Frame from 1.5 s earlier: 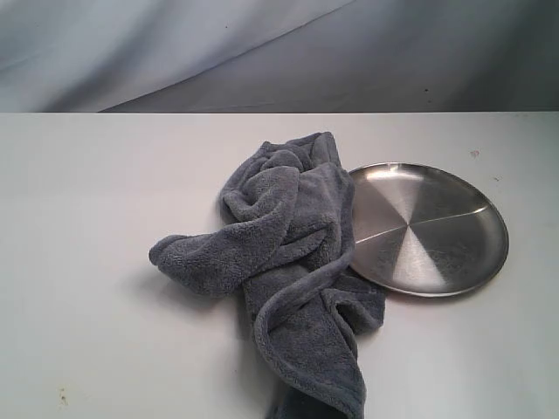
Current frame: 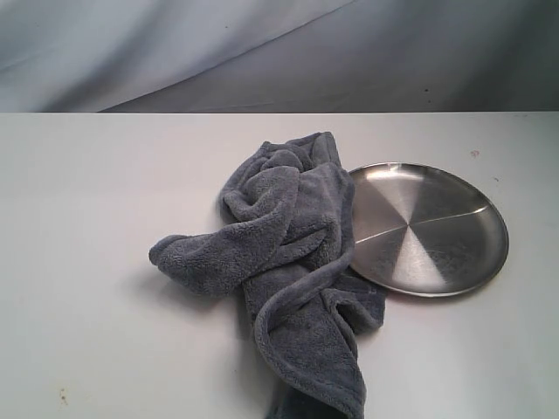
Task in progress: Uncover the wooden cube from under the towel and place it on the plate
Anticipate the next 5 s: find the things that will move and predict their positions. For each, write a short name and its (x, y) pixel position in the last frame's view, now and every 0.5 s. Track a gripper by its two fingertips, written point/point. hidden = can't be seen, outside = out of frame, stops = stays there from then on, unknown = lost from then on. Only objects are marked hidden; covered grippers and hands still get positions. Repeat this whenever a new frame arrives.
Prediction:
robot's right gripper: outside outside outside outside outside outside (332, 162)/(332, 162) (271, 242)/(271, 242) (380, 188)/(380, 188) (331, 144)/(331, 144) (197, 190)/(197, 190)

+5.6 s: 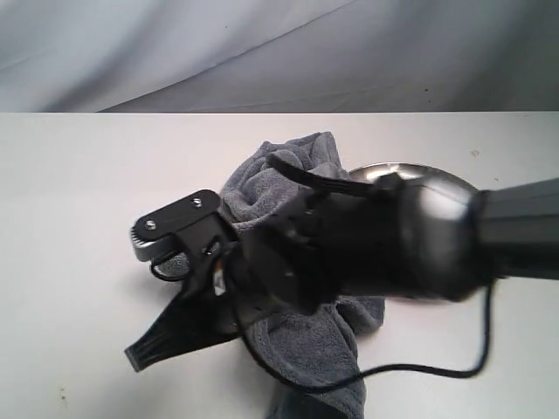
robot's right gripper: (180, 326)/(180, 326) (382, 235)/(382, 235) (359, 149)/(359, 149) (201, 189)/(201, 189) (162, 338)/(162, 338) (400, 249)/(400, 249) (297, 173)/(297, 173) (245, 201)/(287, 180) (273, 194)/(322, 169) (278, 209)/(317, 190) (296, 200)/(298, 200)

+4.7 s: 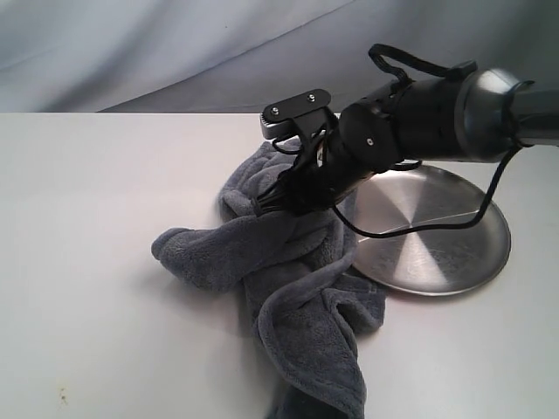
grey towel: (283, 265) (285, 264) (273, 262) (265, 268) (263, 271) (262, 275) stops
robot's right gripper: (285, 206)/(309, 195) (295, 182)/(296, 182) (243, 118)/(244, 118) (209, 136)/(210, 135) (189, 176)/(190, 175) (160, 174)/(207, 152) (182, 174)/(238, 149) (264, 203)/(321, 187) (256, 206)/(322, 192) (258, 206)/(321, 189) (256, 206)/(317, 187)

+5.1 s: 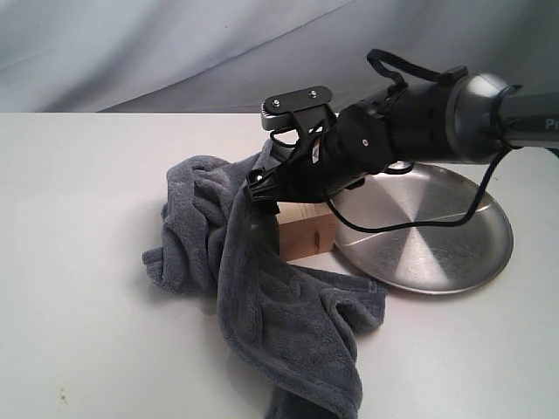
round steel plate: (422, 228) (423, 227) (423, 227) (423, 227) (423, 227) (424, 227) (424, 227) (424, 227) (425, 227) (428, 228) (435, 240)
robot's right gripper: (256, 207)/(317, 188) (260, 215)/(321, 194) (248, 208)/(315, 192) (252, 210)/(316, 193) (259, 215)/(321, 197) (260, 215)/(331, 204) (264, 213)/(334, 206) (264, 213)/(325, 207) (266, 215)/(327, 209) (268, 197)/(329, 192) (275, 221)/(334, 210)

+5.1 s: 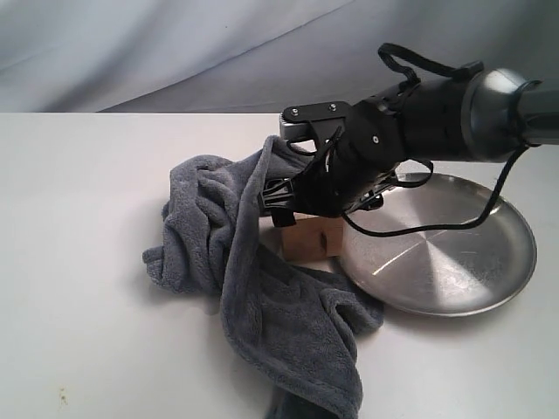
wooden cube: (309, 222) (304, 223) (301, 226) (301, 227) (301, 227) (298, 227) (300, 225) (308, 223) (351, 227) (394, 231) (415, 234)
robot's right gripper: (274, 221)/(334, 210) (265, 217)/(324, 207) (262, 217)/(325, 207) (262, 228)/(327, 218) (266, 228)/(325, 217) (261, 228)/(319, 215) (260, 216)/(319, 203) (265, 200)/(325, 186) (342, 212)/(407, 198) (390, 206)/(456, 199) (382, 212)/(443, 205)

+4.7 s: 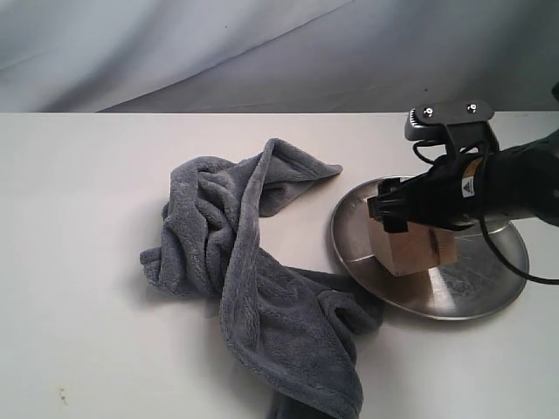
wooden cube: (411, 233) (417, 235) (422, 236) stops
robot's right gripper: (378, 210)/(440, 203) (394, 221)/(455, 216) (392, 227)/(460, 221) (394, 146)/(468, 126) (476, 60)/(551, 31) outside outside outside outside outside outside

